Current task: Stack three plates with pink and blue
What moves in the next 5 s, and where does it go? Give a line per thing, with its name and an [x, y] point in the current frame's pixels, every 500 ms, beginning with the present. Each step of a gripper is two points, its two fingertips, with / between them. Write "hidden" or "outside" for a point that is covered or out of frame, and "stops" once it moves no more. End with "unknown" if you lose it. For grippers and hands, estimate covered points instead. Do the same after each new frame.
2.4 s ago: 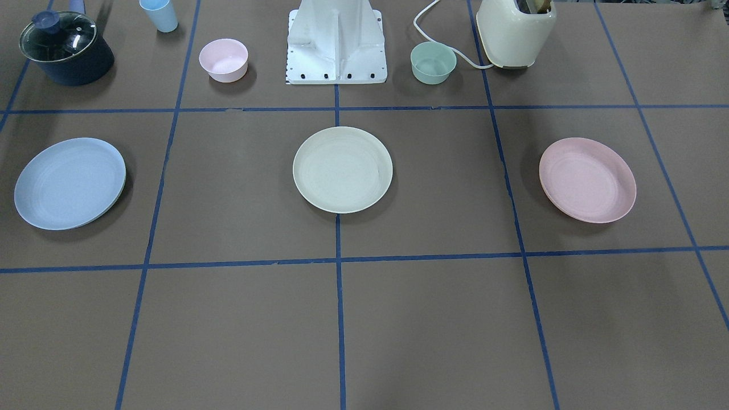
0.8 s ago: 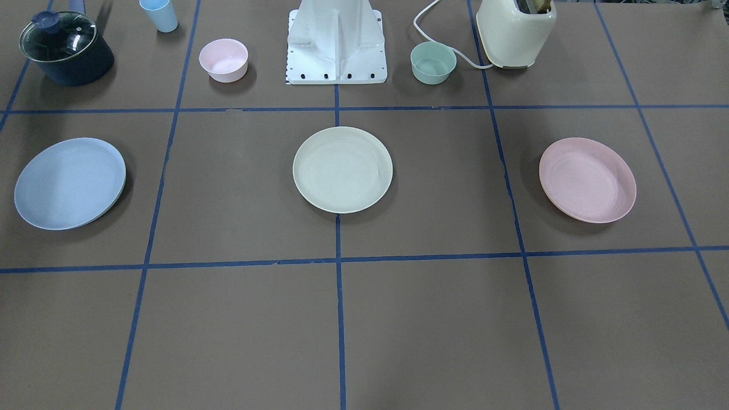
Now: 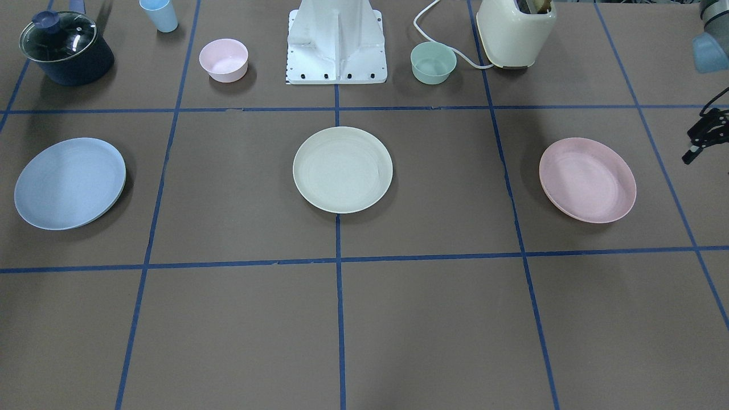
pink plate: [588, 180] [588, 180] [588, 180] [588, 180] [566, 172] [528, 171] [452, 182] [372, 168] [351, 166] [346, 167] [343, 167]
robot's left gripper: outside/[687, 164] [674, 185]/[639, 176] [644, 189]/[615, 182] [629, 189]/[618, 186] [616, 184]/[614, 184] [587, 180]/[585, 179] [501, 191]/[500, 191] [414, 176]/[413, 175] [401, 170]/[390, 168] [439, 179]/[404, 167] [501, 186]/[461, 170]
robot's right gripper: outside outside outside outside outside outside outside outside outside outside [26, 168]/outside

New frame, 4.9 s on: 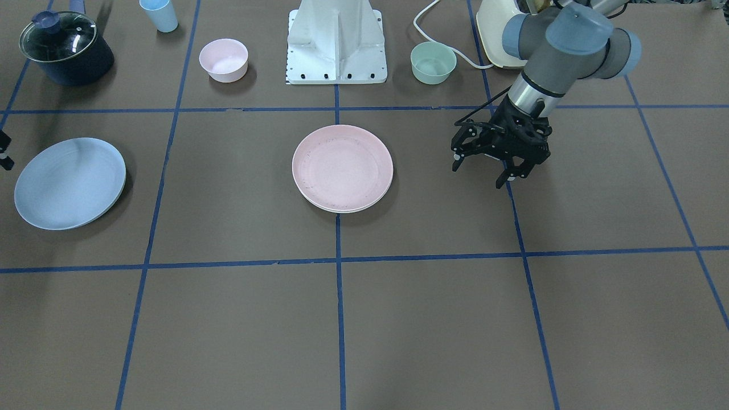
blue plate: [69, 183] [72, 181] [75, 179] [82, 178] [112, 180] [202, 174] [291, 167] [330, 165] [337, 166] stops
robot's left gripper: [493, 186]/[453, 170] [505, 185]/[465, 169] [505, 185]/[466, 169] [506, 185]/[466, 168] [556, 193]/[512, 175] [704, 208]/[648, 188] outside/[722, 184] outside/[725, 184] outside/[722, 177] outside outside
robot's right gripper: [9, 165]/outside [40, 174]/outside [34, 178]/[14, 182] [32, 181]/[30, 182] [72, 192]/[71, 193] [152, 200]/[150, 200] [269, 160]/[268, 160] [293, 152]/[292, 152] [301, 155]/[277, 158] [212, 187]/[162, 194] [43, 201]/outside

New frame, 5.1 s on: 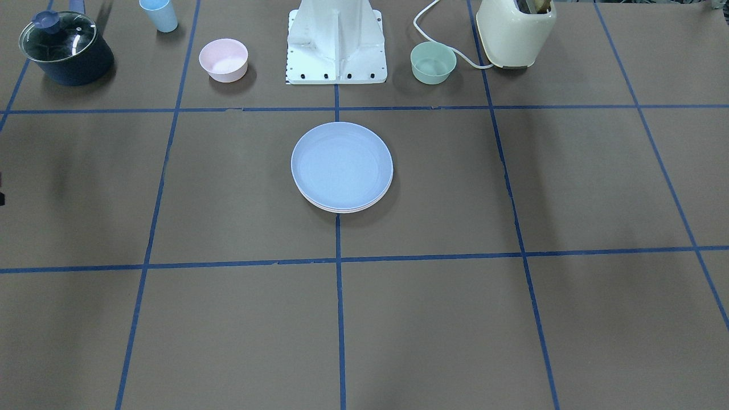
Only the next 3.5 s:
robot's right gripper: [4, 198]/outside outside outside stops

